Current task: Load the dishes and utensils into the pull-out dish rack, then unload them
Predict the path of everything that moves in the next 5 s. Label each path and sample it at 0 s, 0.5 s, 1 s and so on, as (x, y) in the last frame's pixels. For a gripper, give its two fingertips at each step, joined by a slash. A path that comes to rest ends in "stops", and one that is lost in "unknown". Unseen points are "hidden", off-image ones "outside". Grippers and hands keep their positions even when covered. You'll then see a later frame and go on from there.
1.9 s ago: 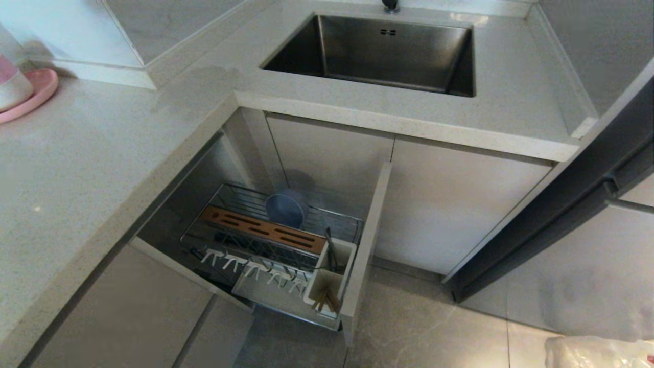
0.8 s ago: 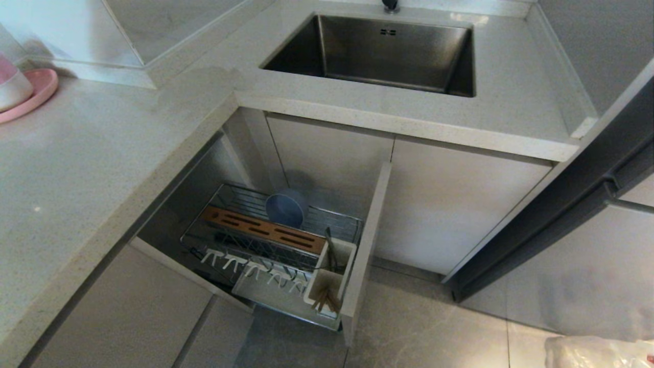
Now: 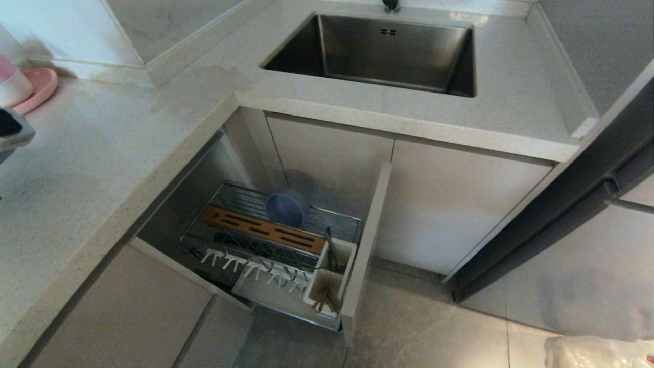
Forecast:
blue plate: (1, 156) (1, 169) (3, 172) (6, 176) stops
robot's left gripper: outside outside outside outside outside/(5, 220) outside outside outside outside (81, 67)/(82, 65) (192, 132)/(193, 131)

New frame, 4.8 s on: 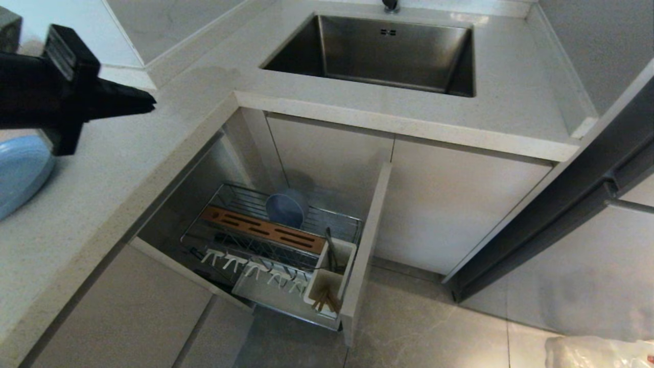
small blue bowl: (287, 209) (287, 209) (287, 209) (287, 209) (287, 209) (287, 209) (287, 209) (287, 209) (286, 209) (281, 203) (275, 191)
robot's left gripper: (154, 102)/(154, 100) (232, 172)/(232, 172) (270, 205)/(271, 204) (276, 213)/(276, 212) (268, 207)/(286, 194) (269, 209)/(297, 189) (272, 213)/(301, 191) (272, 212)/(302, 190) (274, 210)/(300, 190) (286, 198)/(287, 197) (286, 186)/(286, 185)

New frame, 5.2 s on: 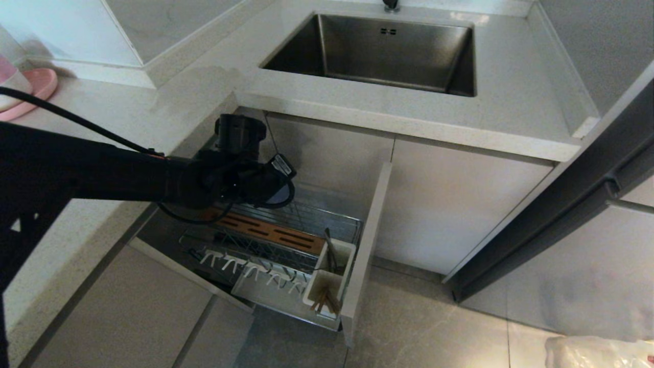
small blue bowl: (273, 185) (277, 180) hidden hidden hidden hidden hidden hidden hidden (0, 198) (0, 198)
robot's left gripper: (287, 179)/(288, 179) (297, 167)/(298, 167) (229, 136)/(230, 135) (61, 128)/(62, 128) outside outside outside outside outside outside outside

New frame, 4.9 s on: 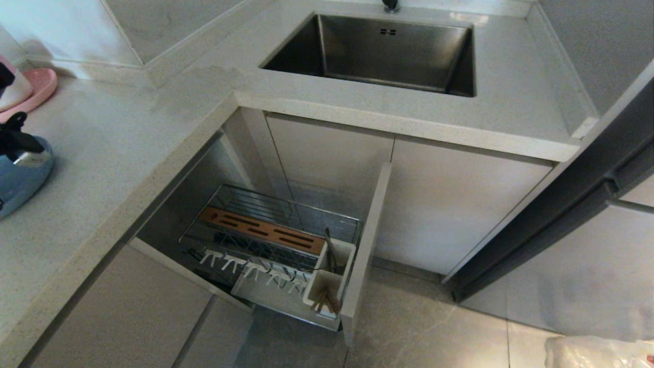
robot's left gripper: outside outside outside outside outside outside outside outside (176, 189)/(177, 188) (240, 235)/(241, 235) (273, 244)/(274, 244)

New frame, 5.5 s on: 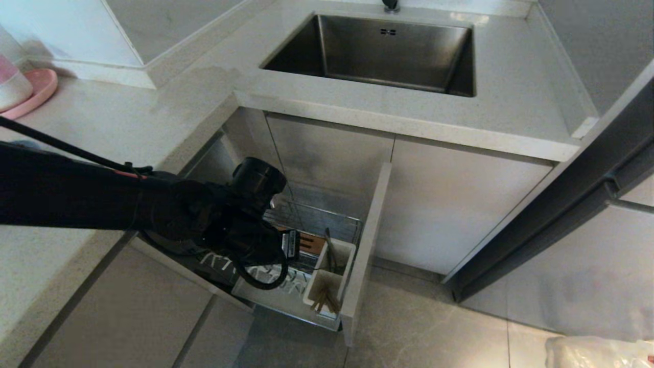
robot's left gripper: (288, 256)/(289, 256) (291, 279)/(292, 279) (288, 266)/(289, 267) (287, 269)/(288, 270) (287, 271)/(289, 274) (288, 256)/(305, 278) (294, 255)/(317, 284) (296, 254)/(322, 284) (297, 251)/(324, 282) (304, 255)/(319, 271) (311, 263)/(312, 264)

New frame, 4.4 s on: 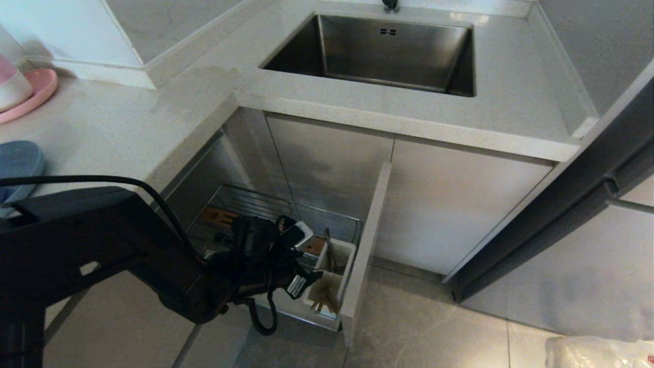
metal fork: (330, 269) (325, 267) (322, 264) (314, 254) (310, 245) (306, 237) (299, 221) (283, 198) (258, 168) (188, 114) (76, 62)
pull-out dish rack drawer: (291, 252) (288, 251) (285, 250) (277, 248) (271, 246) (269, 245) stops
robot's left gripper: (303, 254)/(320, 273) (311, 263)/(312, 264) (308, 257)/(310, 259) (303, 242)/(305, 243) (301, 232)/(303, 233) (297, 221)/(299, 222) (290, 207)/(291, 208) (277, 184)/(279, 185) (255, 152)/(256, 153) (171, 85)/(174, 85) (39, 21)/(43, 21)

